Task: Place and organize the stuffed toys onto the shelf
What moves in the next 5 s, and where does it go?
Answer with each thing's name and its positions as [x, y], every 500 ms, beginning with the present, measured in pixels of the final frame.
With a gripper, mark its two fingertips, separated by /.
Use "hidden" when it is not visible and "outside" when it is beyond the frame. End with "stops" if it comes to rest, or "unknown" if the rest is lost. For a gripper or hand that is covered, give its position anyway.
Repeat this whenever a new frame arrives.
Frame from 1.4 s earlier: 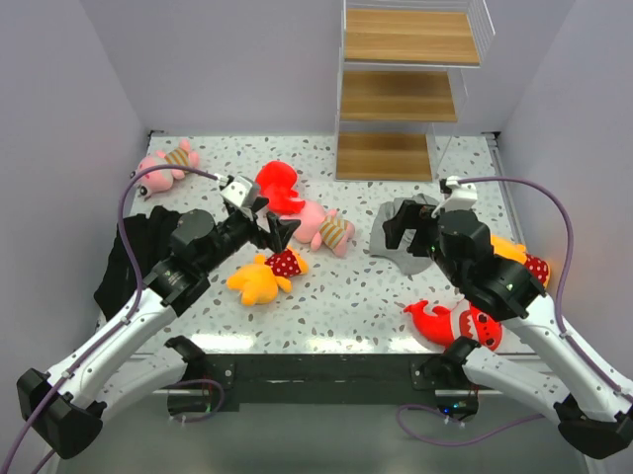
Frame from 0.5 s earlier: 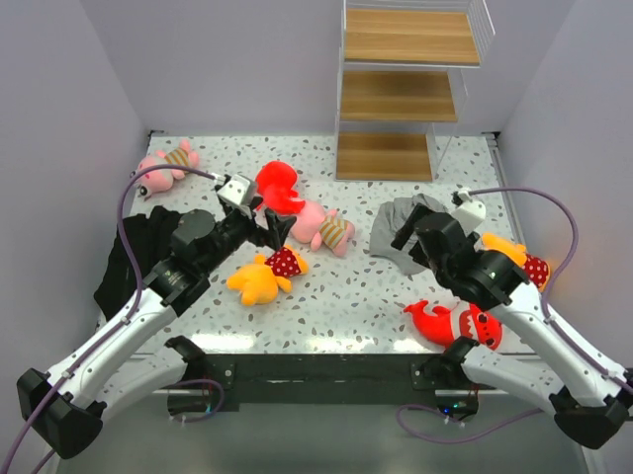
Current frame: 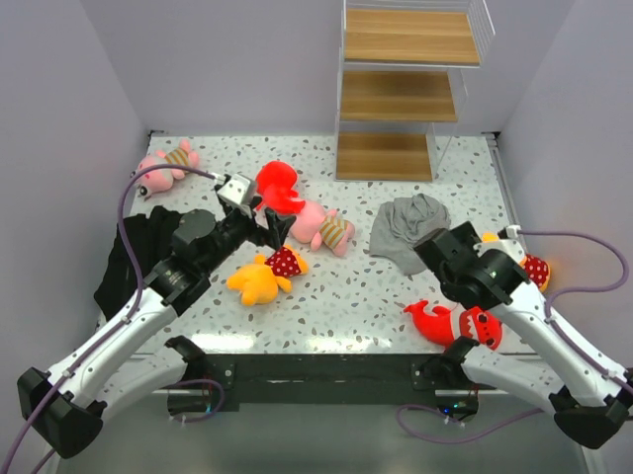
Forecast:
red shark plush: [458, 324] [458, 324] [458, 324] [458, 324] [456, 326] [430, 294] [365, 265] [352, 284] stops
robot's left gripper: [262, 198]/[294, 215] [252, 200]/[287, 210] [258, 208]/[290, 217] [257, 210]/[289, 219] [255, 209]/[288, 218] stops
robot's right gripper: [436, 243]/[455, 274] [373, 242]/[405, 248] [401, 252]/[425, 275] [426, 284]/[441, 314] [428, 308]/[443, 334] [433, 306]/[433, 306] [366, 276]/[366, 276] [343, 304]/[360, 295] [353, 313]/[374, 310] [351, 311]/[368, 310] [353, 315]/[373, 317]

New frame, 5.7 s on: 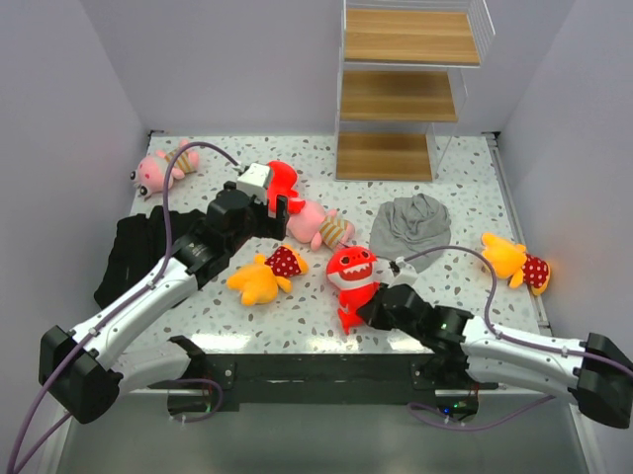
red shark plush: [352, 282] [373, 240] [395, 110] [410, 37] [425, 28] [432, 26] [438, 25] [451, 25] stops
robot's left gripper: [255, 205]/[288, 215] [254, 205]/[287, 214] [253, 205]/[286, 214] [253, 206]/[286, 215] [255, 206]/[288, 216] [256, 207]/[289, 217] [258, 207]/[291, 217] [258, 207]/[291, 217] [258, 207]/[290, 217] [253, 206]/[287, 215] [237, 177]/[269, 174]
robot's right gripper: [359, 312]/[359, 312] [367, 275]/[368, 275] [385, 163]/[385, 163] [422, 64]/[422, 64] [431, 56]/[432, 56] [435, 46]/[450, 46] [444, 44]/[452, 45] [464, 41]/[464, 41] [458, 36]/[471, 39] [439, 66]/[478, 77] [384, 209]/[409, 215]

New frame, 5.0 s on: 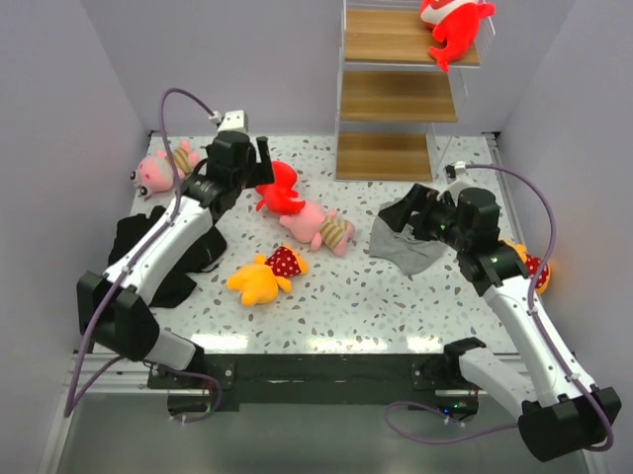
red shark plush: [279, 189] [279, 189] [278, 187] [289, 169] [306, 171] [295, 166] [288, 166] [293, 166] [334, 144] [356, 61] [376, 21]
robot's left gripper: [238, 172]/[269, 168] [260, 175]/[283, 178] [274, 182]/[274, 182] [286, 165]/[286, 165] [294, 168]/[294, 168] [282, 162]/[282, 162] [272, 166]/[272, 166] [267, 166]/[271, 172] [229, 138]/[256, 141] [227, 186]/[261, 186] [227, 186]/[262, 187]
robot's right gripper: [381, 212]/[405, 218] [366, 226]/[390, 228] [365, 227]/[389, 228] [346, 228]/[362, 228] [311, 218]/[322, 221] [280, 212]/[283, 218] [277, 207]/[276, 212] [280, 211]/[280, 211] [325, 185]/[325, 185] [381, 98]/[382, 98] [397, 51]/[398, 51]

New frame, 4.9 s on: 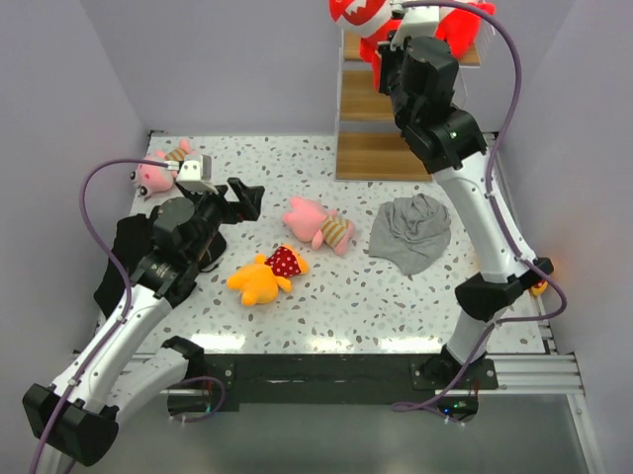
red shark plush: [373, 22] [393, 20] [389, 23] [392, 23] [392, 23] [398, 26] stops
yellow plush in polka-dot outfit: [267, 276] [267, 276] [267, 276] [267, 276] [267, 276] [267, 276] [267, 276] [268, 276] [278, 272] [291, 263] [300, 256]
robot's left gripper: [227, 186]/[262, 187] [227, 186]/[262, 187] [227, 186]/[261, 187] [227, 186]/[261, 187] [226, 186]/[261, 186] [224, 186]/[259, 186] [233, 214]/[267, 211] [243, 265]/[271, 261] [272, 270]/[273, 270] [281, 255]/[282, 255] [270, 246]/[288, 254]
robot's right gripper: [394, 53]/[395, 53] [402, 44]/[403, 44] [389, 43]/[406, 46] [392, 38]/[405, 41] [385, 36]/[405, 41] [391, 69]/[420, 75] [363, 211]/[388, 211] [331, 250]/[352, 248] [319, 259]/[337, 255] [307, 253]/[323, 254] [310, 248]/[314, 248]

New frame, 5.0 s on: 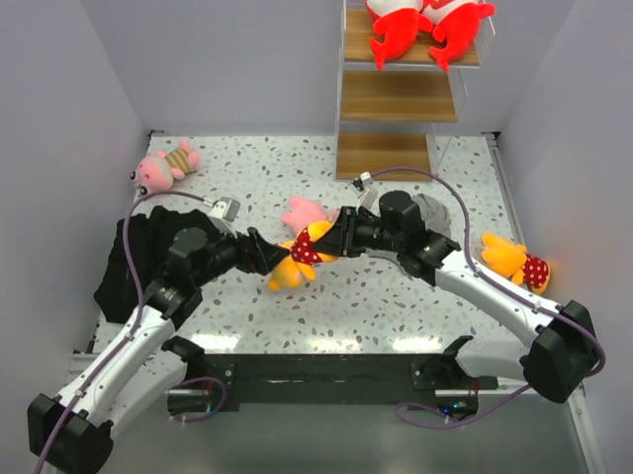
yellow plush in polka-dot outfit: [301, 256] [312, 265] [314, 301] [312, 304] [308, 306] [308, 306] [310, 306] [310, 306] [308, 304] [292, 298] [301, 287]
robot's left gripper: [265, 242]/[288, 249] [217, 187]/[250, 179] [206, 195]/[239, 185] [204, 195]/[237, 184] stops
robot's right gripper: [313, 246]/[317, 246] [315, 266]/[320, 261] [313, 328]/[316, 316] [328, 352]/[331, 325] [306, 339]/[325, 326] [308, 333]/[325, 331] [306, 335]/[324, 340] [309, 337]/[327, 344] [305, 335]/[322, 343] [310, 327]/[323, 333] [312, 311]/[321, 316]

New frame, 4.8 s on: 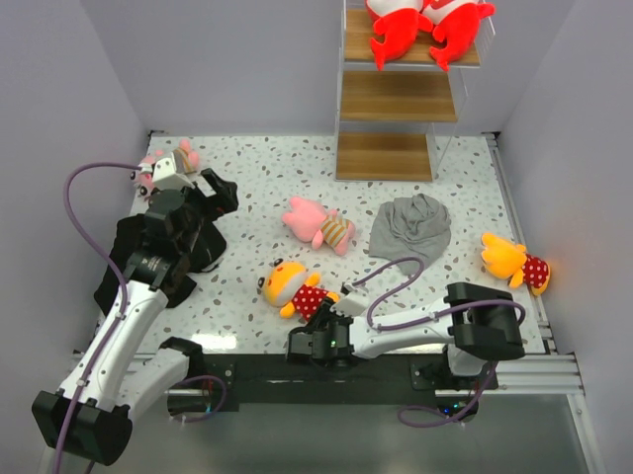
yellow plush in polka-dot outfit: [297, 291] [311, 276] [350, 220] [405, 141] [411, 103] [387, 94] [373, 87] stops
robot's right gripper: [312, 314]/[324, 319] [315, 303]/[316, 303] [355, 230]/[355, 231] [405, 151]/[405, 152] [410, 111]/[410, 112] [386, 103]/[386, 104] [372, 97]/[372, 97] [361, 97]/[361, 98] [360, 93]/[362, 97] [373, 96]/[382, 111] [444, 171]/[453, 194]

